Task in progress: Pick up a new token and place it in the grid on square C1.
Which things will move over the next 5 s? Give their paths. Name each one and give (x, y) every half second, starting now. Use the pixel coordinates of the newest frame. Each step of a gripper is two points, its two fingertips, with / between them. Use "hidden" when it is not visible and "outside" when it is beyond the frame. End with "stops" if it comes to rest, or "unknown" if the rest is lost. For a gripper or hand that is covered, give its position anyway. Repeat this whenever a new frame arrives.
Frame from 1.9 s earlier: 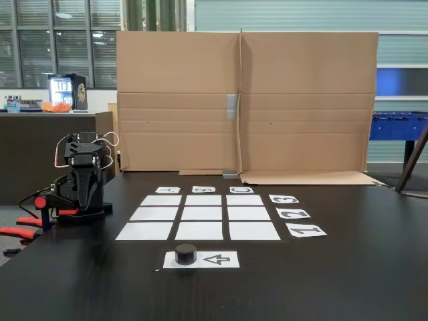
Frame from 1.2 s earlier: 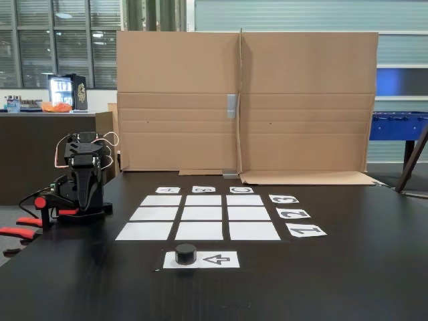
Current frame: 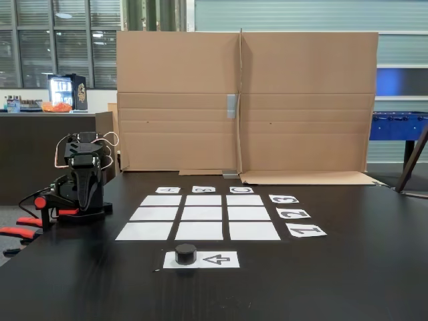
black robot gripper: (84, 209)/(84, 211) (86, 198)/(86, 200) (89, 187)/(88, 189) (103, 169)/(104, 171) (114, 175)/(115, 176) (128, 180)/(135, 163) (158, 192)/(172, 177) (172, 205)/(190, 195) (165, 219)/(181, 212) (167, 230)/(188, 228) (171, 238)/(196, 240)

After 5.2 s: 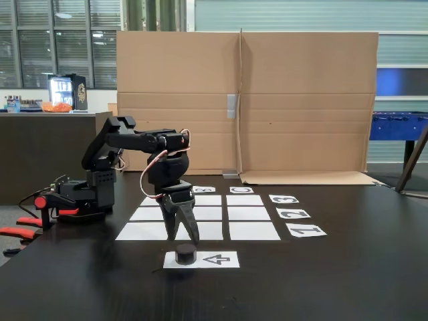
black cylindrical token: (186, 254) (186, 254) (184, 252) (176, 251) (163, 252) (150, 253) (148, 253) stops
black robot gripper: (172, 241)/(197, 244) (170, 245)/(195, 253) (168, 246)/(187, 256) (168, 247)/(180, 256) (171, 248)/(178, 254) (173, 249)/(176, 251) (169, 250)/(175, 254) (163, 251)/(174, 258) (156, 252)/(170, 263) (147, 252)/(156, 268) (145, 253)/(151, 272)

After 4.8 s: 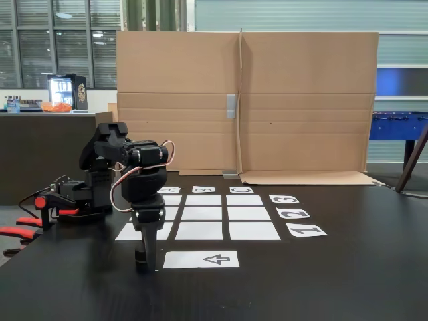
black cylindrical token: (145, 254) (145, 255) (144, 256) (143, 256) (148, 245) (164, 225) (189, 209) (210, 202) (227, 207) (242, 211) (249, 214)
black robot gripper: (145, 253)/(152, 271) (144, 254)/(148, 274) (143, 255)/(143, 269) (141, 256)/(141, 267) (146, 246)/(147, 255) (161, 227)/(165, 232) (184, 215)/(193, 215) (204, 209)/(217, 205) (221, 213)/(235, 209) (235, 216)/(251, 212) (240, 218)/(257, 214)

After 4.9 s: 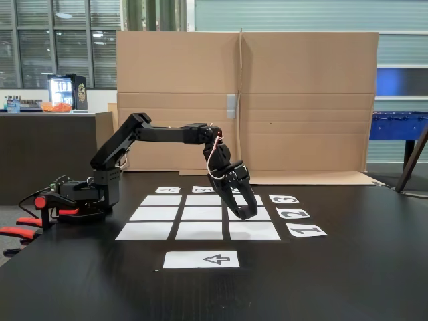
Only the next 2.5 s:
black cylindrical token: (247, 211) (253, 224) (256, 228) stops
black robot gripper: (240, 217)/(256, 213) (241, 221)/(261, 217) (244, 213)/(272, 202) (241, 185)/(266, 159) (209, 154)/(224, 114) (148, 148)/(148, 102)

